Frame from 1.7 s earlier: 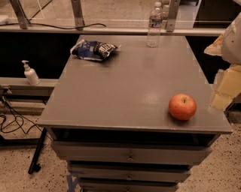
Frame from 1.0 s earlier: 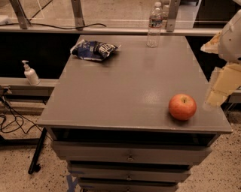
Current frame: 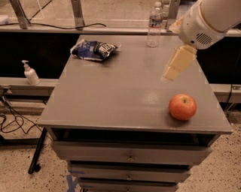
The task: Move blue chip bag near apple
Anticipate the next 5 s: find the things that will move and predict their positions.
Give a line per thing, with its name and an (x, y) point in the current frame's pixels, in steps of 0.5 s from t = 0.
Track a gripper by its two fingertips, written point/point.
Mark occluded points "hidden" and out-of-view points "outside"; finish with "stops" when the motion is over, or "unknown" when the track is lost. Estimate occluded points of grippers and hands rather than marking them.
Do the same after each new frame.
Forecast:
blue chip bag: (94, 50) (94, 50) (94, 50) (94, 50) (94, 50) (93, 50) (95, 51) (97, 53) stops
robot gripper: (164, 81)/(169, 28) (145, 74)/(154, 29) (125, 67)/(138, 29) (109, 62)/(123, 30) (98, 58)/(111, 33) (98, 56)/(106, 40) (103, 53)/(107, 46) (109, 52)/(111, 49) (111, 52)/(113, 49) (122, 53)/(123, 50) (121, 53)/(122, 50)

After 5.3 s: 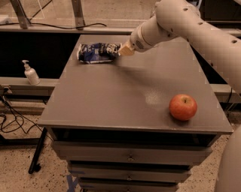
blue chip bag: (98, 53) (98, 53) (98, 53) (98, 53) (99, 53) (100, 54) (102, 55) (112, 57) (126, 63) (142, 70) (151, 73)
robot gripper: (119, 52)/(120, 49) (114, 61)/(125, 42) (109, 67)/(127, 38) (106, 66)/(121, 41) (109, 60)/(117, 47) (114, 54)/(116, 51) (116, 53)/(118, 51) (127, 52)/(129, 50) (143, 56)/(144, 53) (159, 63)/(161, 60) (169, 67)/(171, 63)

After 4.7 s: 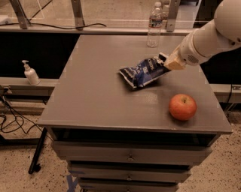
blue chip bag: (146, 72) (153, 73) (158, 74) (161, 75) (165, 75) (166, 78) (168, 81) (170, 81) stops
robot gripper: (164, 66)/(166, 62) (171, 67)/(173, 64) (176, 68)/(178, 64) (180, 68)/(182, 65) (184, 68)/(186, 65) (186, 73)/(187, 70) (187, 78)/(189, 74) (189, 79)/(191, 74) (190, 84)/(194, 73) (190, 89)/(197, 70) (191, 96)/(204, 63)

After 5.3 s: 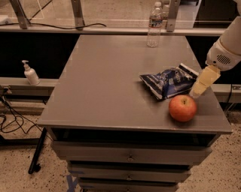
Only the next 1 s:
robot gripper: (193, 96)/(206, 62) (205, 91)/(221, 57) (224, 81)/(239, 51)

